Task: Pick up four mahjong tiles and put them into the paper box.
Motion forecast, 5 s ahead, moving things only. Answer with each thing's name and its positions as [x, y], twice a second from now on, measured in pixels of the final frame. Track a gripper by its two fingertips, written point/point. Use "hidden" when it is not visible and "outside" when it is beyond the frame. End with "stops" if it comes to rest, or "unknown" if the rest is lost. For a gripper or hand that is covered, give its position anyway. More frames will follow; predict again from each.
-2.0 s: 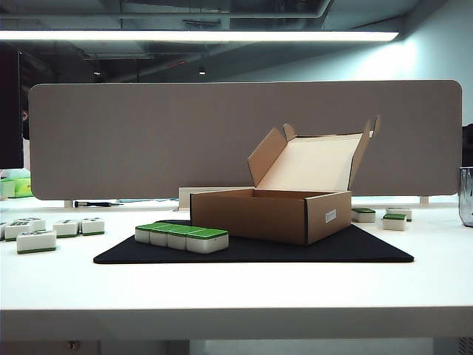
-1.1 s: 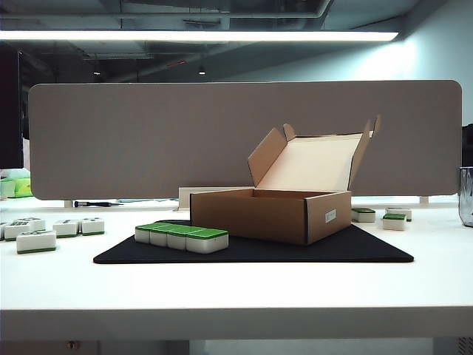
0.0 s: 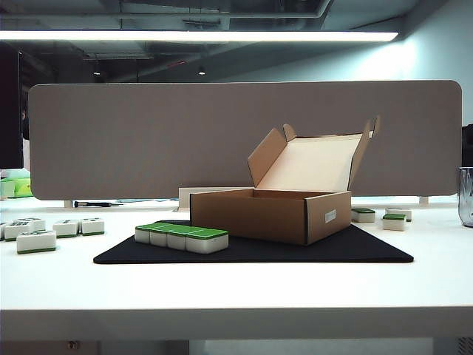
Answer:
robot's left gripper: outside outside outside outside outside [18, 46]/[19, 46] [96, 71]/[97, 71] [122, 102]/[123, 102] [150, 118]/[150, 118] [150, 157]/[150, 157] [129, 174]/[153, 170]

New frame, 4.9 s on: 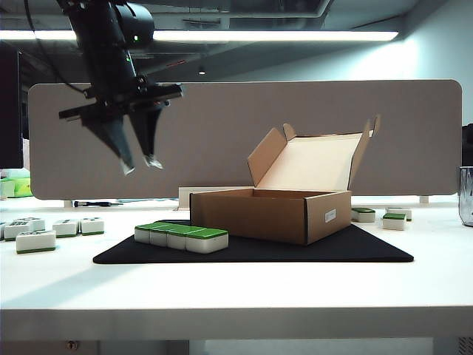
green and white mahjong tile: [207, 240] [207, 240] [207, 240] [207, 240] [207, 240] [207, 240] [207, 240] [209, 241] [229, 221] [260, 179] hidden
robot's left gripper: [133, 170]/[150, 167] [141, 189]/[169, 181] [166, 187]/[191, 180] [197, 215]/[224, 211] [201, 224]/[228, 222] [197, 220]/[207, 227] [209, 217]/[198, 229] [219, 238]/[205, 253] [233, 217]/[227, 226] [266, 156]/[271, 167] [265, 186]/[273, 201]

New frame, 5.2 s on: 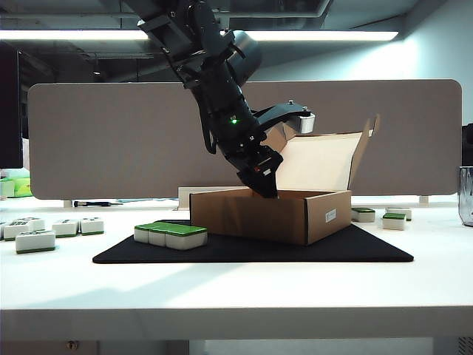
green and white mahjong tile: [186, 237] [186, 237] [186, 237] [186, 237] [186, 237] [186, 237] [186, 237] [186, 237] [195, 230] [223, 206] [279, 150]
robot's left gripper: [264, 185]/[276, 201] [224, 128]/[239, 144] [167, 163]/[207, 169] [150, 213]/[192, 224] [153, 217]/[202, 222] [183, 215]/[188, 224] [194, 212]/[185, 227] [201, 228]/[176, 247] [207, 235]/[183, 252] [230, 218]/[216, 230] [285, 144]/[299, 153]

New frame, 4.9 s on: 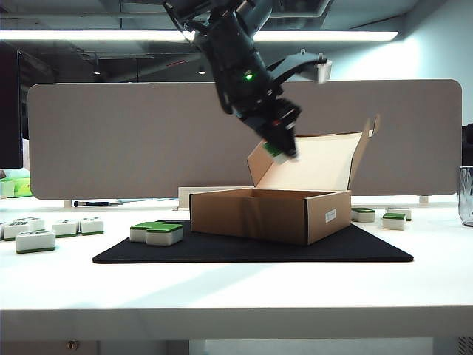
green and white mahjong tile: [164, 234] [164, 234] [164, 234] [164, 234] [164, 234] [164, 234] [164, 234] [160, 234] [185, 183] [223, 187] [262, 201]
green and white mahjong tile: [147, 232] [147, 232] [147, 232] [147, 232] [147, 232] [147, 232] [147, 232] [143, 232] [164, 186] [203, 190] [244, 201]
robot's left gripper: [278, 147]/[289, 158] [285, 194]/[300, 202] [281, 201]/[303, 212] [271, 169]/[294, 179] [188, 143]/[218, 149] [141, 190]/[188, 196] [133, 225]/[180, 234] [137, 234]/[172, 240] [154, 198]/[189, 197] [239, 167]/[273, 159] [258, 195]/[292, 196]

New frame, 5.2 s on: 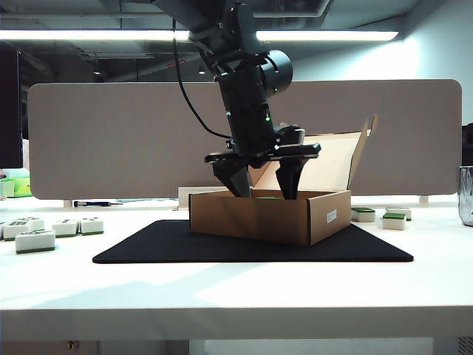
robot's left gripper: [254, 209]/[288, 210] [253, 222]/[286, 226] [254, 226]/[286, 231] [254, 228]/[291, 234] [240, 172]/[278, 173] [156, 72]/[160, 71] [72, 55]/[72, 55] outside outside outside outside

